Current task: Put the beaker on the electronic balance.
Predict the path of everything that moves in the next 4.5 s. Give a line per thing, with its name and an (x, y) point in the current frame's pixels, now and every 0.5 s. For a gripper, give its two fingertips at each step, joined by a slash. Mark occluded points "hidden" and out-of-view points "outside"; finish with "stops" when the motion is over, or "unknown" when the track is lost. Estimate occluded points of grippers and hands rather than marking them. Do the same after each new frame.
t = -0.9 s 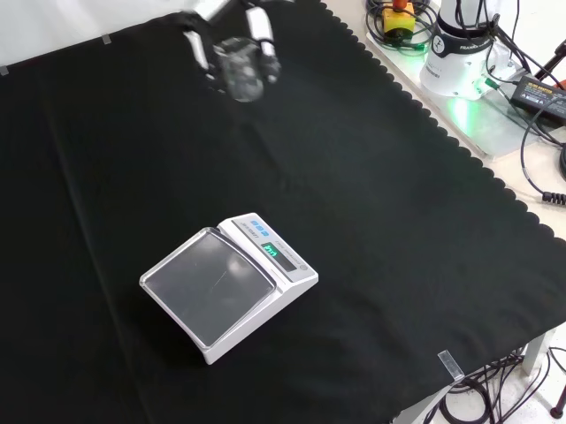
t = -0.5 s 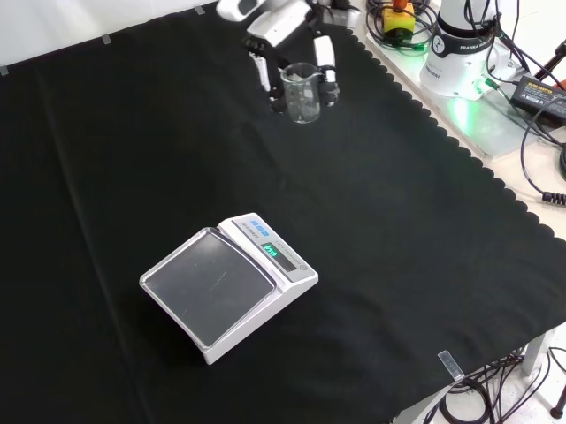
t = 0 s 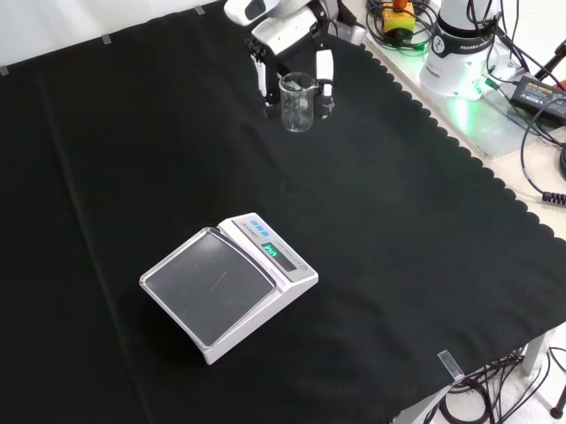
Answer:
clear glass beaker: (297, 102) (271, 145) (243, 193) (222, 238) (213, 263) (207, 261) (204, 265) (201, 266) (199, 270) (198, 275)
robot gripper: (273, 114)/(324, 112) (247, 157)/(298, 155) (219, 206)/(270, 202) (197, 252)/(249, 246) (189, 276)/(241, 269) (185, 273)/(235, 266) (179, 278)/(231, 272) (160, 283)/(229, 275) (139, 276)/(224, 268) (125, 260)/(217, 256)

